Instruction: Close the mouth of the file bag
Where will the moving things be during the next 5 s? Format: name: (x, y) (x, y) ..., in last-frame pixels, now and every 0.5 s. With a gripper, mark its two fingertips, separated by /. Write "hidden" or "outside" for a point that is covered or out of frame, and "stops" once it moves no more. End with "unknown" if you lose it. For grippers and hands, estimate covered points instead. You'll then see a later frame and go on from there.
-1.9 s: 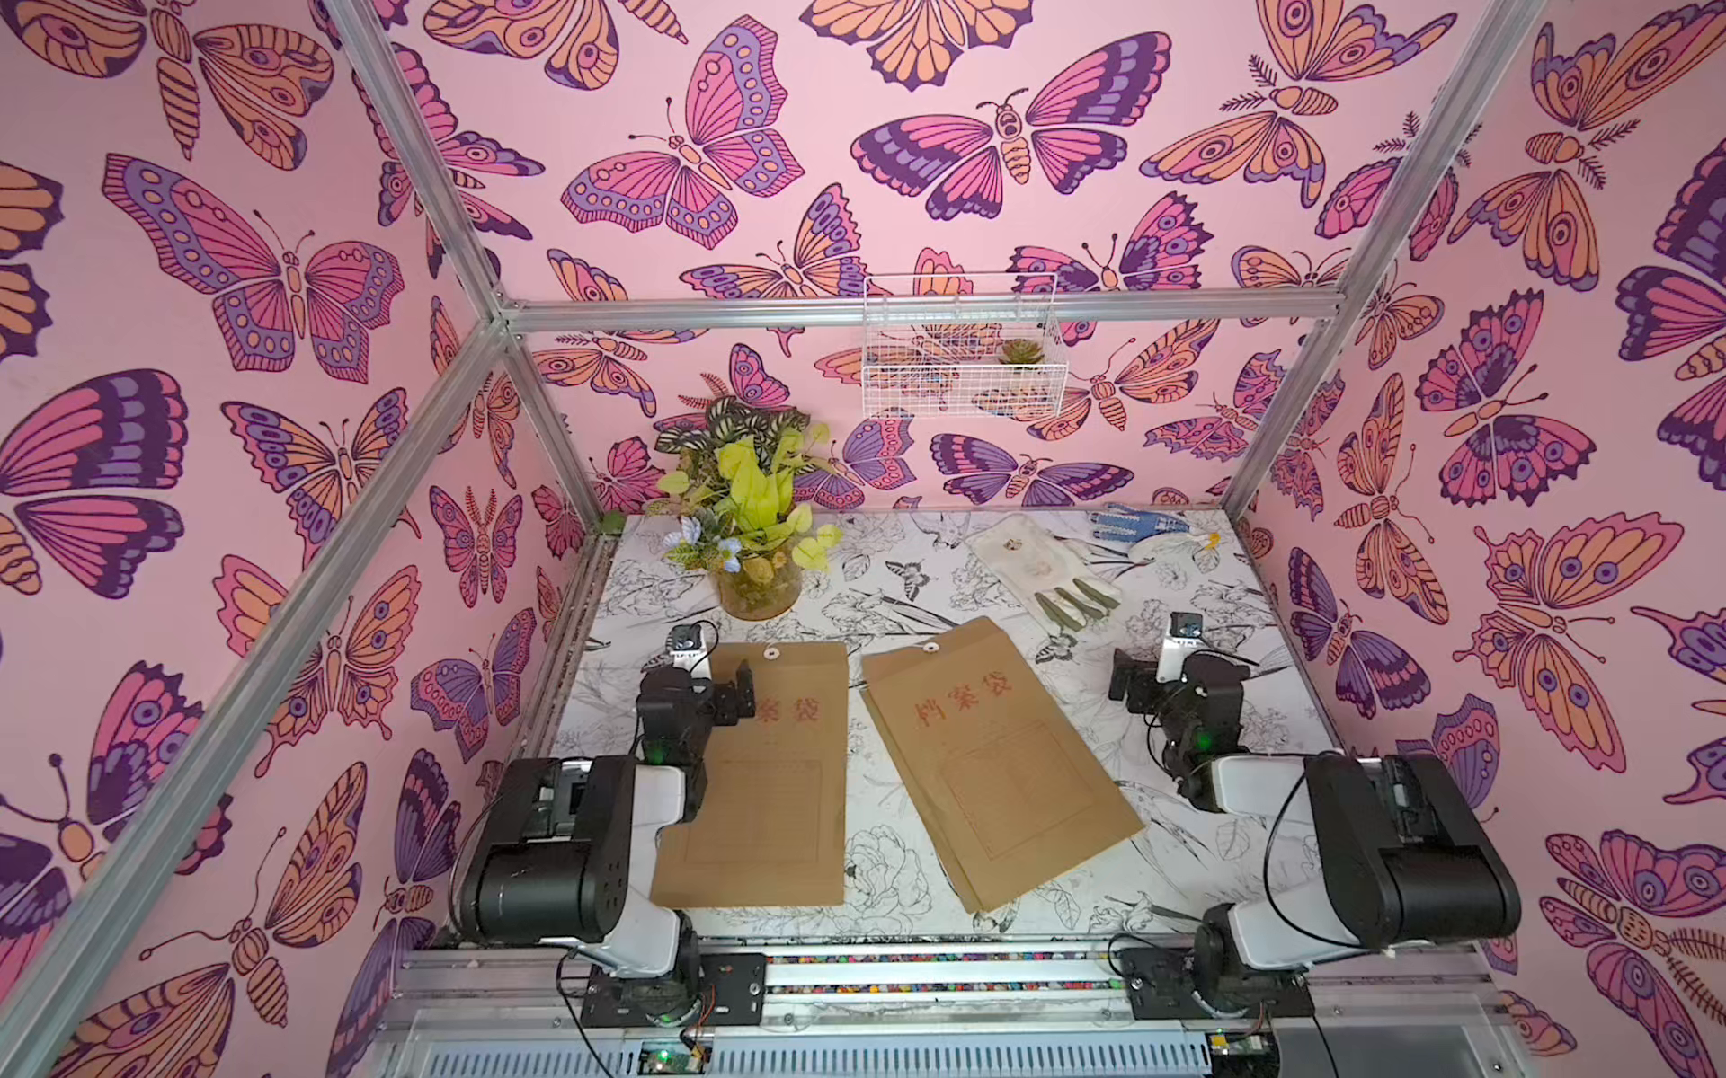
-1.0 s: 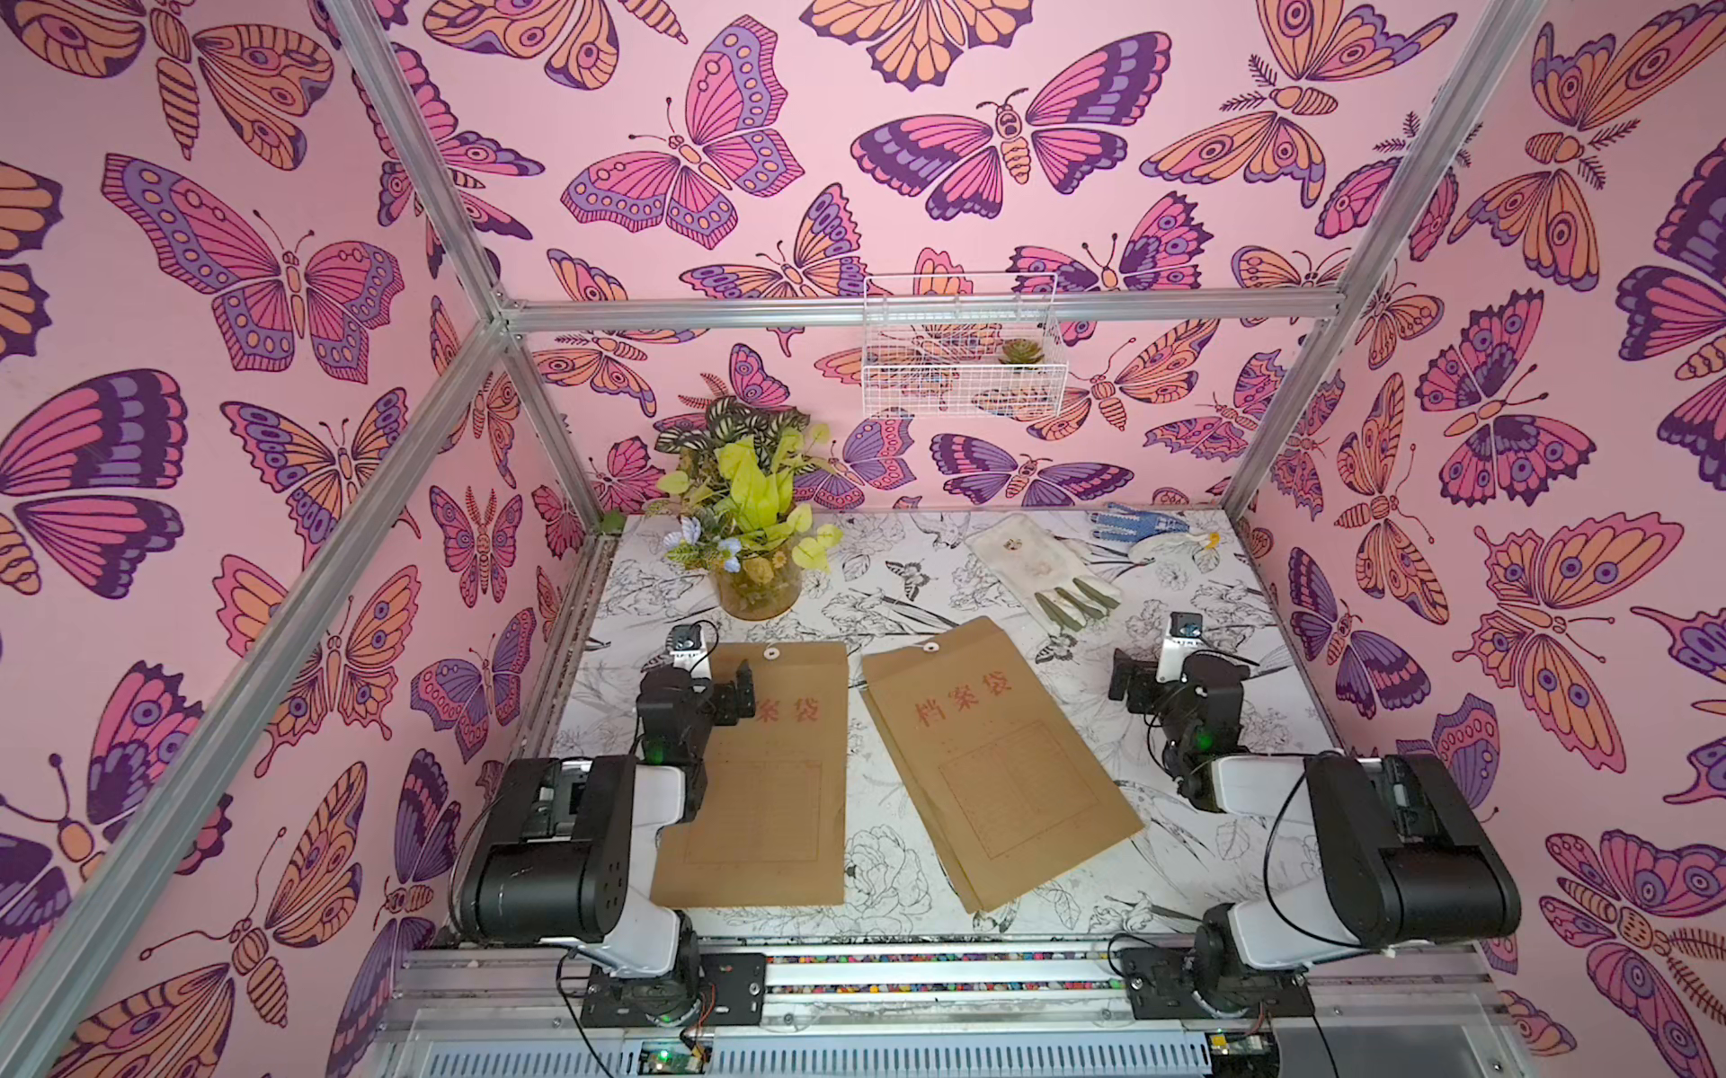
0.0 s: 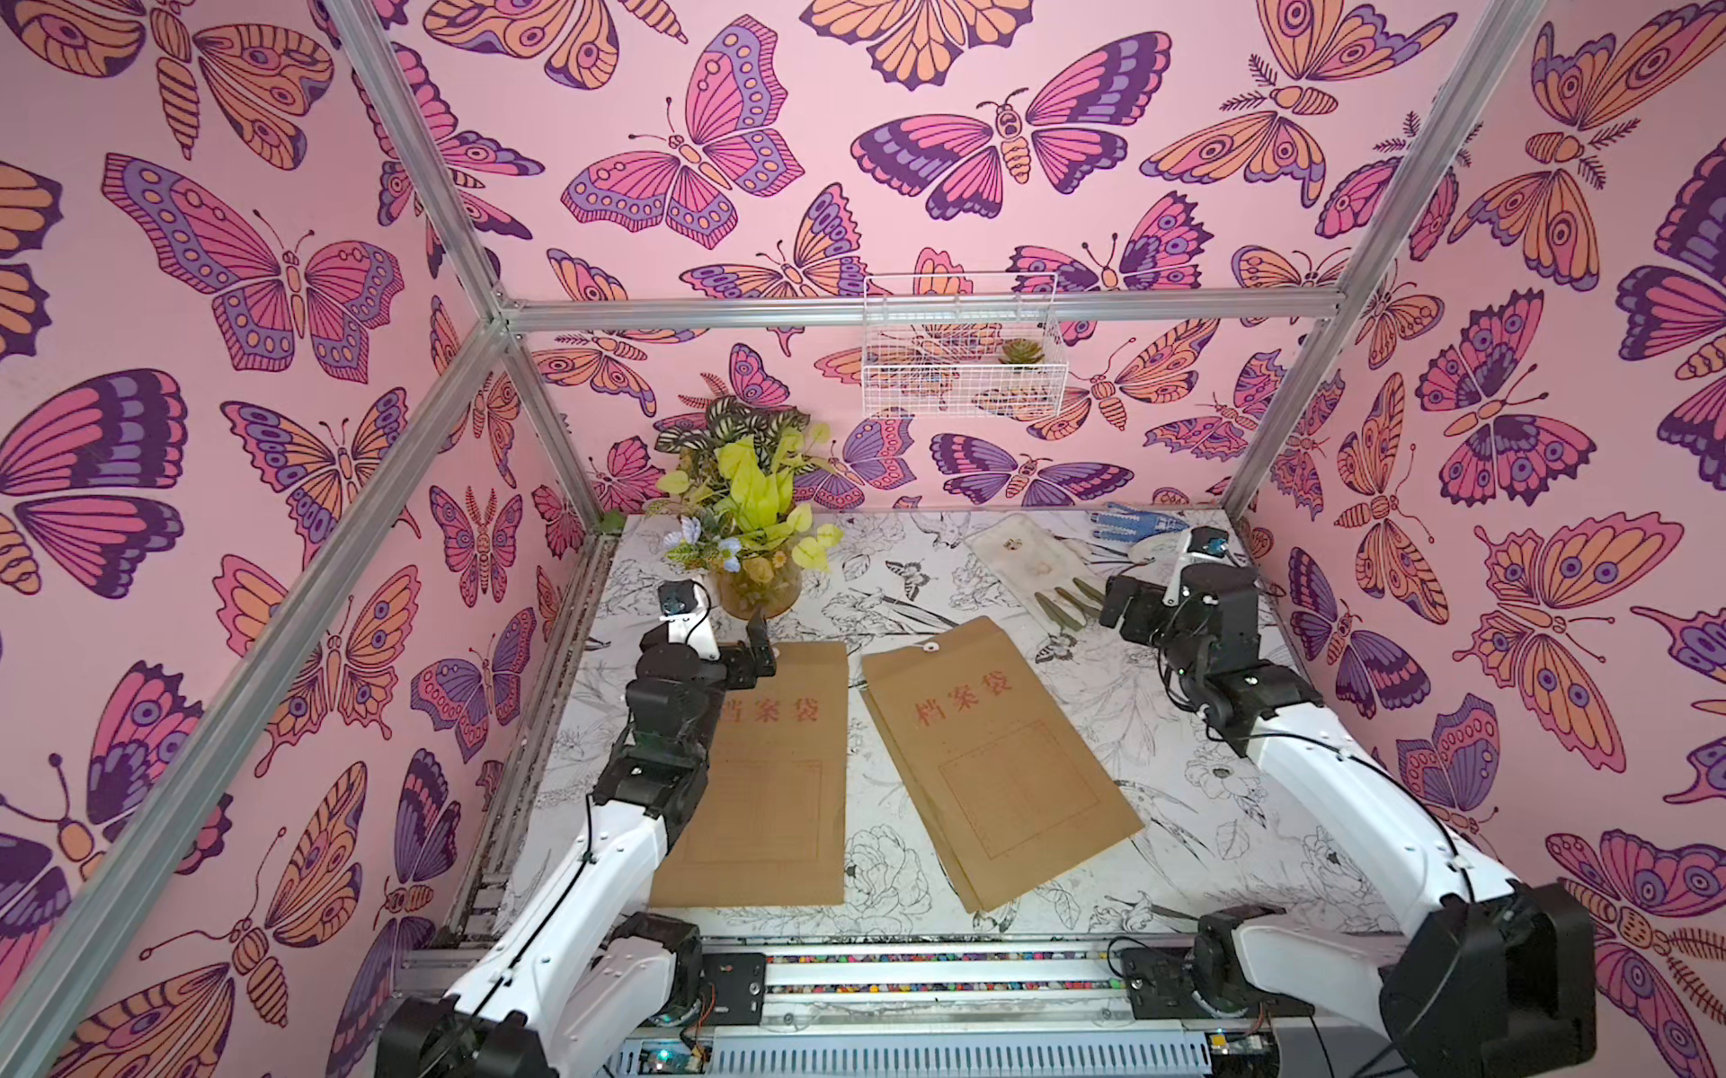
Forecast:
brown paper file bag with white string: (995, 760) (995, 760) (991, 760) (970, 760) (949, 759) (929, 758) (922, 757) (911, 753) (900, 750) (902, 751) (953, 676)
brown paper file bag with red characters: (987, 763) (987, 763) (984, 763) (970, 763) (951, 764) (932, 765) stops
brown paper file bag with red characters: (758, 773) (758, 773) (758, 773) (757, 773) (754, 772) (750, 771) (749, 771) (735, 772) (720, 773) stops
robot's left gripper: (687, 615)/(759, 609) (745, 641)/(802, 631) (855, 713)/(907, 710) (838, 712)/(884, 701) (854, 722)/(902, 719) (866, 756)/(908, 749) (873, 760)/(913, 751) (875, 759)/(914, 751) (885, 759)/(922, 750) (894, 759)/(929, 749) (851, 620)/(896, 609)
robot's right gripper: (1114, 582)/(1182, 601) (1074, 687)/(1121, 715) (1074, 742)/(1122, 763) (1005, 780)/(1050, 794) (1006, 757)/(1027, 769) (993, 759)/(1009, 768) (984, 749)/(1006, 761) (966, 732)/(980, 748) (943, 724)/(952, 744) (935, 741)/(942, 750) (972, 658)/(972, 658)

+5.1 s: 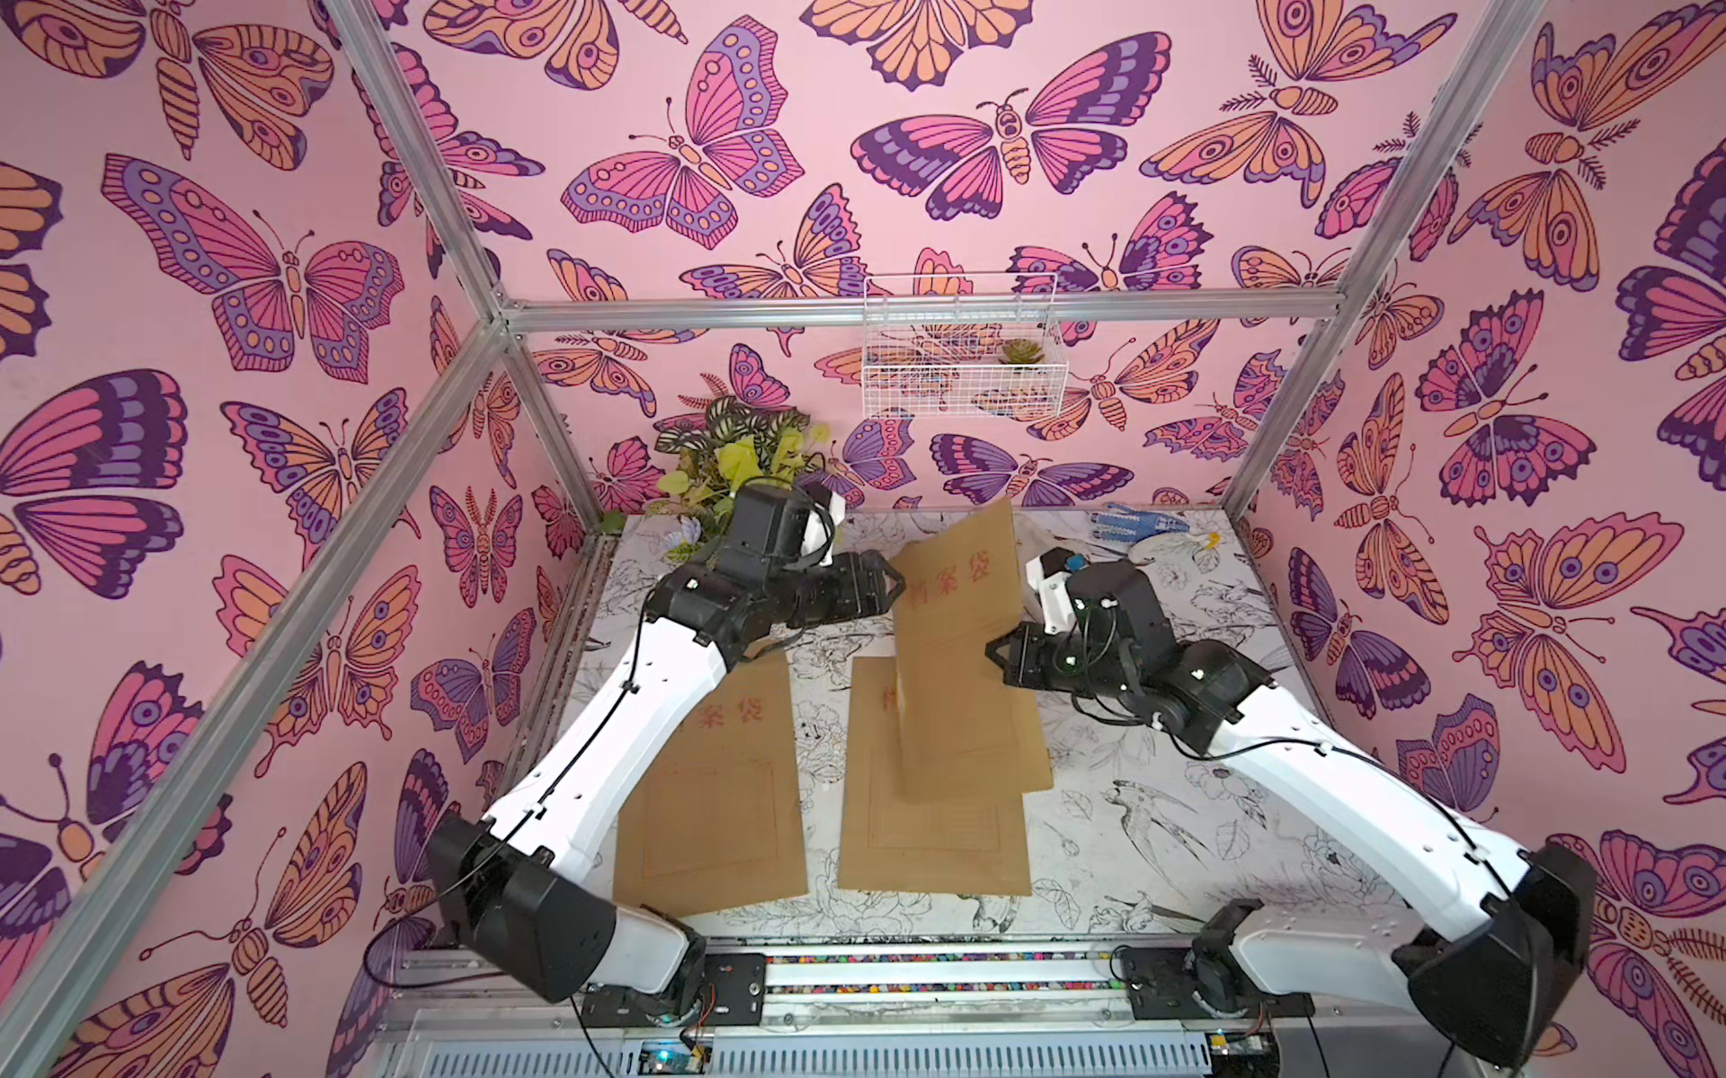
brown paper file bag with white string: (966, 658) (992, 631) (978, 613) (958, 586) (938, 543) (949, 538) (937, 555) (942, 566) (949, 581) stops
robot's left gripper: (858, 594)/(905, 584) (938, 548)/(996, 545) (939, 548)/(971, 547) (946, 547)/(947, 547) (905, 524)/(905, 524) (911, 523)/(911, 523) (884, 548)/(884, 548) (882, 559)/(882, 559) (880, 559)/(880, 560) (864, 540)/(874, 565) (880, 536)/(887, 553)
robot's right gripper: (988, 649)/(989, 649) (992, 631)/(994, 630) (966, 627)/(967, 626) (935, 638)/(977, 625) (1015, 617)/(1045, 618) (1030, 583)/(1059, 587) (1048, 573)/(1080, 559) (1023, 559)/(1044, 545) (1000, 586)/(1001, 578) stops

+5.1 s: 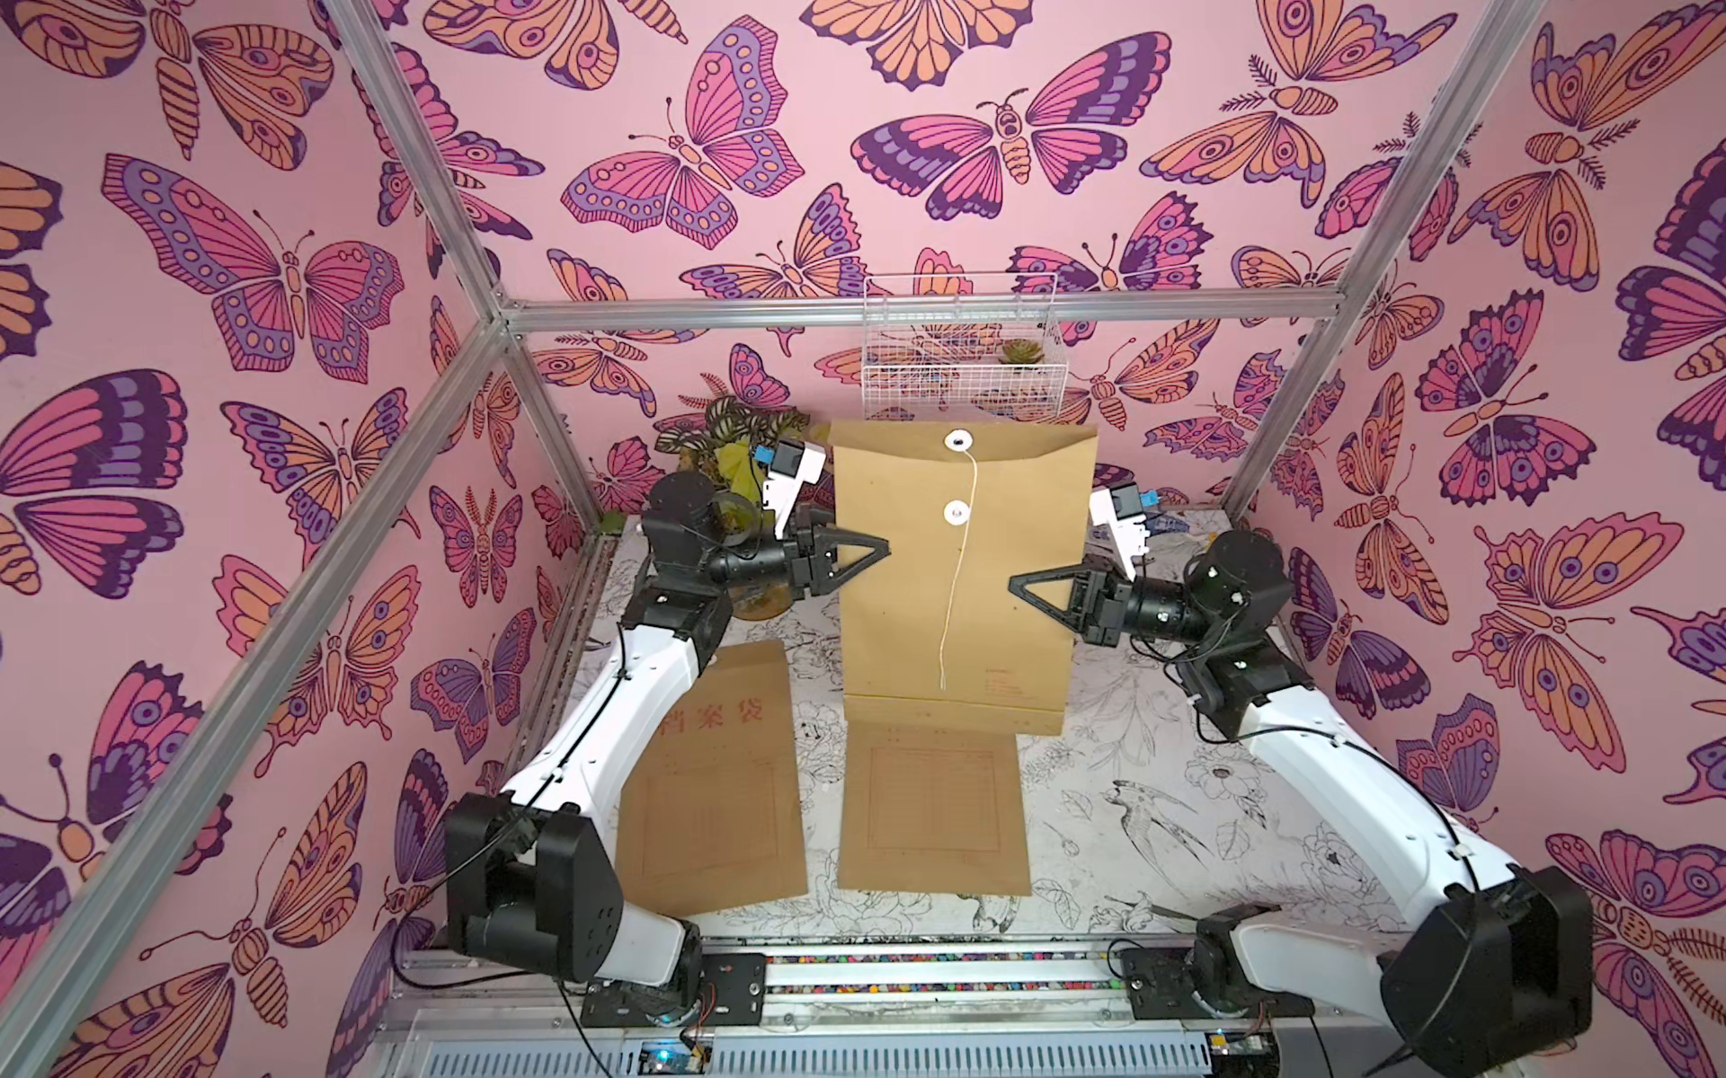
brown paper file bag with white string: (957, 574) (954, 575) (936, 556) (920, 559) (947, 551) (950, 550) (949, 545) (949, 536) stops
robot's left gripper: (884, 533)/(889, 548) (903, 537)/(903, 538) (890, 536)/(890, 536) (888, 546)/(889, 546) (921, 548)/(922, 548) (930, 548)/(930, 548) (927, 545)/(927, 546) (928, 533)/(929, 533) stops
robot's right gripper: (1009, 584)/(1009, 584) (1008, 583)/(1008, 580) (1053, 596)/(1075, 607) (963, 652)/(984, 647) (961, 628)/(984, 624) (972, 611)/(983, 609) (976, 618)/(991, 616) (969, 617)/(987, 615) (960, 606)/(977, 605) stops

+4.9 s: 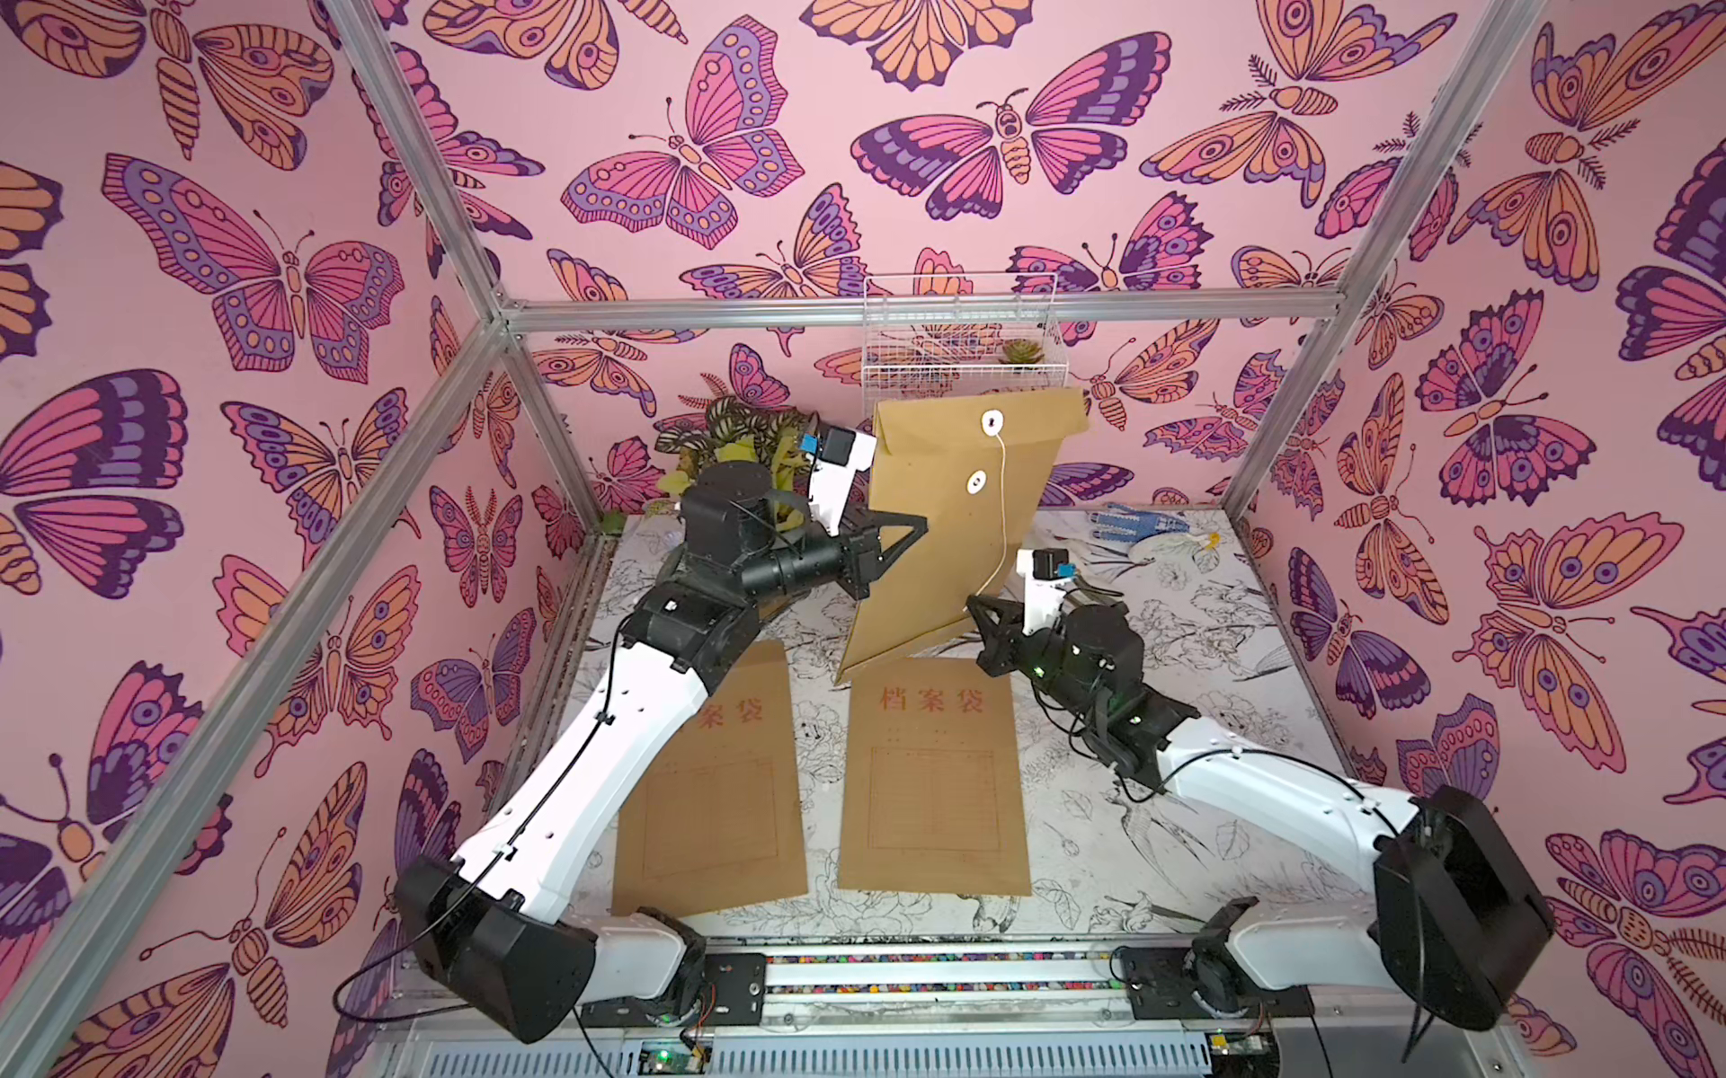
brown paper file bag with white string: (947, 526) (928, 550) (943, 588) (959, 611) (966, 623) (966, 624) (966, 625) (955, 624) (939, 622) (925, 621) (914, 620)
robot's left gripper: (926, 524)/(927, 524) (905, 539)/(906, 540) (915, 570)/(916, 571) (930, 597)/(931, 597) (940, 614)/(940, 615) (945, 631)/(946, 632) (944, 637)/(945, 637) (935, 625)/(935, 626) (919, 618)/(919, 618) (895, 597)/(895, 597) (891, 595)/(891, 595)
robot's right gripper: (970, 598)/(970, 598) (908, 685)/(908, 684) (893, 701)/(893, 701) (885, 726)/(886, 726) (886, 734)/(886, 734) (880, 742)/(880, 741) (912, 738)/(912, 738) (963, 721)/(963, 720) (1022, 660)/(1023, 660) (999, 678)/(999, 678) (1027, 659)/(1027, 659)

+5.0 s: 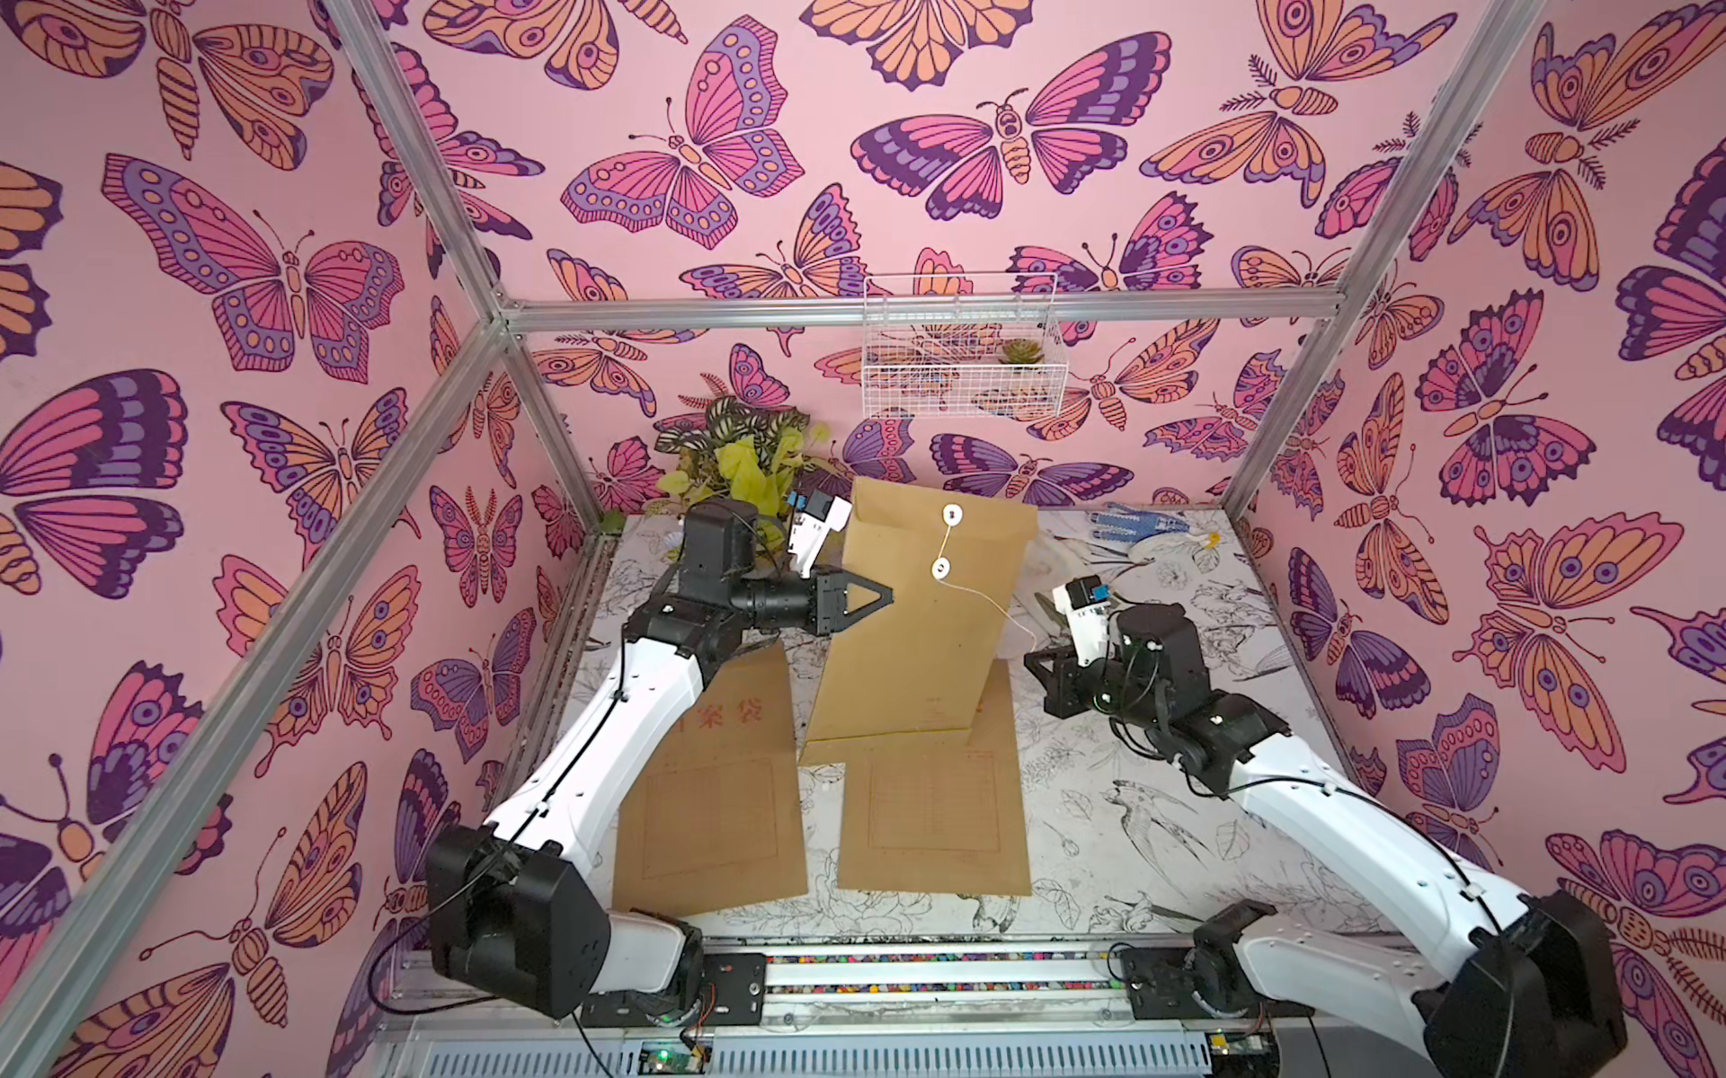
brown paper file bag with white string: (914, 620) (917, 636) (917, 655) (930, 687) (941, 703) (923, 658) (913, 594) (916, 564) (921, 551) stops
robot's left gripper: (891, 595)/(891, 595) (891, 611)/(892, 611) (891, 630)/(892, 630) (903, 663)/(903, 663) (914, 683)/(915, 683) (892, 640)/(892, 640) (882, 567)/(882, 567) (887, 550)/(888, 550) (896, 542)/(897, 543) stops
robot's right gripper: (1027, 659)/(1027, 659) (1064, 624)/(1065, 624) (1082, 599)/(1083, 599) (1088, 568)/(1088, 568) (1077, 546)/(1077, 546) (1069, 601)/(1069, 601) (997, 674)/(1002, 671) (968, 673)/(987, 662) (945, 652)/(963, 643) (929, 631)/(943, 625) (932, 628)/(938, 625)

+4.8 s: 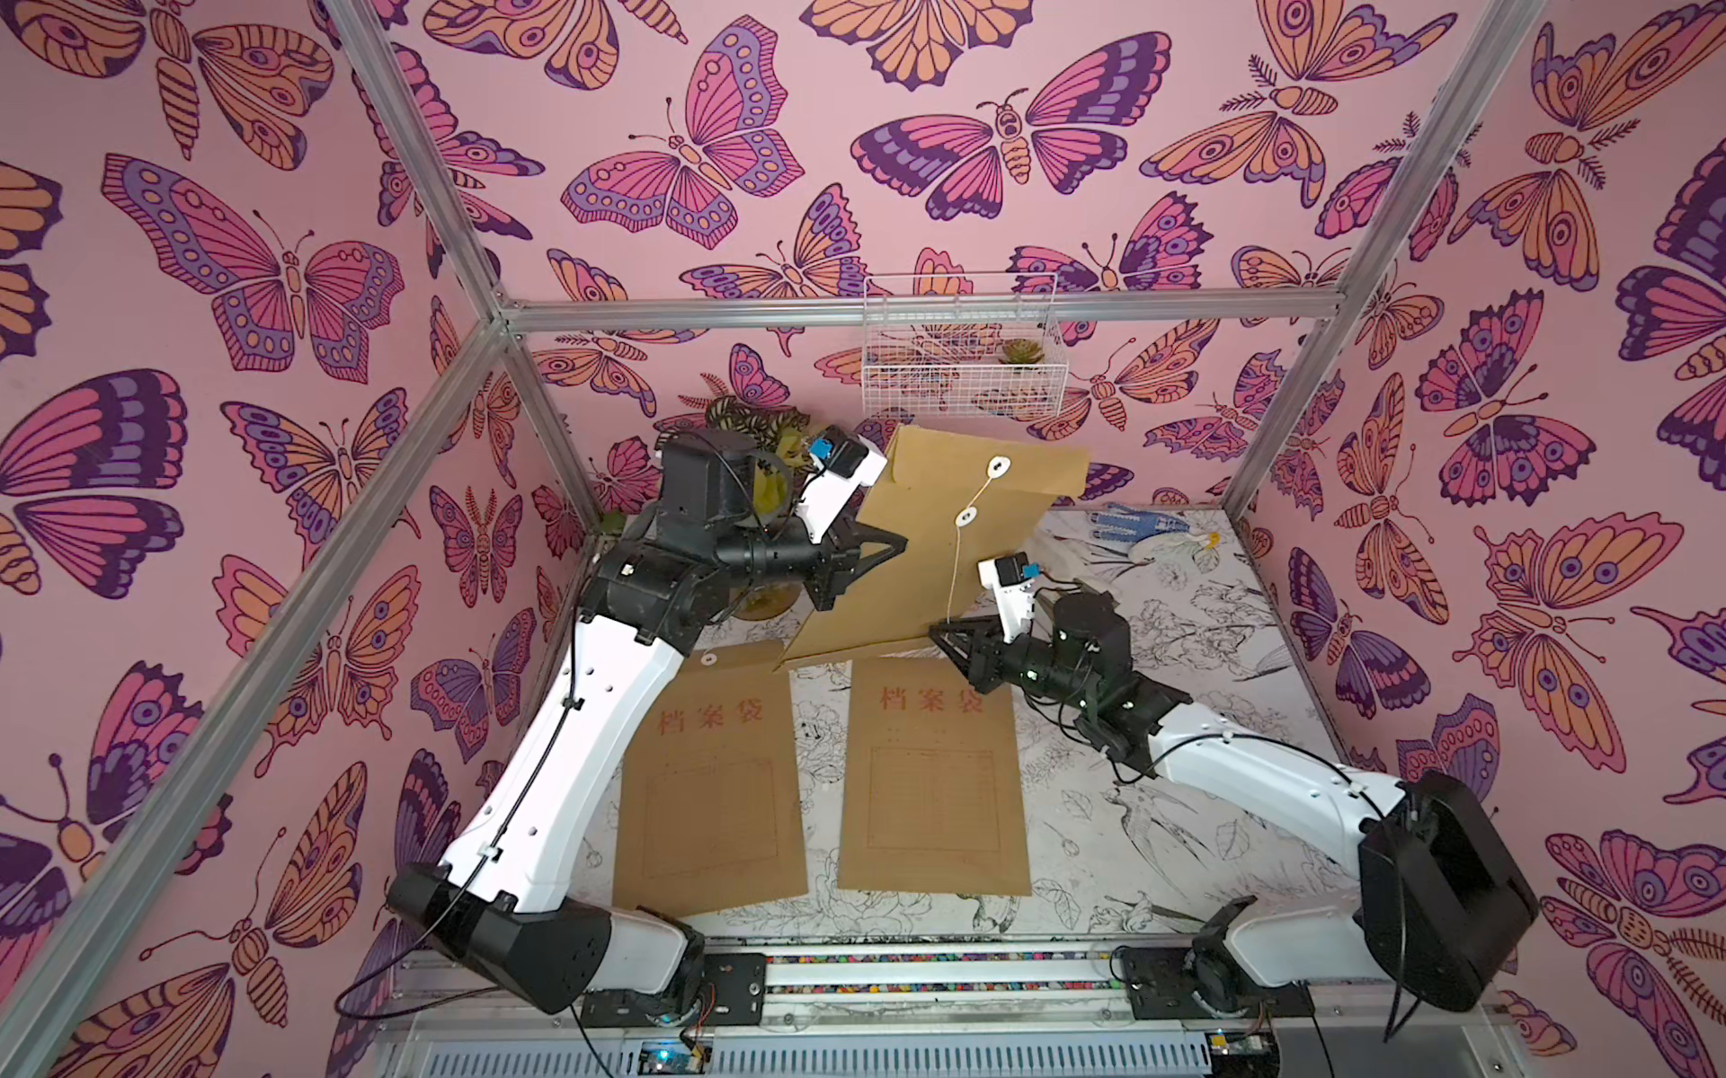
brown paper file bag with white string: (928, 550) (928, 550) (928, 575) (927, 603) (924, 633) (918, 641) (915, 663) (923, 688) (927, 690) stops
robot's left gripper: (906, 543)/(906, 544) (905, 543)/(905, 544) (899, 541)/(899, 542) (901, 588)/(902, 589) (901, 616)/(901, 616) (899, 620)/(899, 621) (897, 638)/(898, 638) (905, 669)/(906, 670) stops
robot's right gripper: (930, 628)/(938, 625) (934, 633)/(939, 631) (959, 632)/(960, 632) (1021, 638)/(1022, 638) (1047, 625)/(1047, 625) (1068, 613)/(1068, 613) (1069, 595)/(1069, 595) (1077, 575)/(1077, 575) (1079, 574)/(1079, 574) (1083, 571)/(1084, 571) (1085, 559)/(1085, 559)

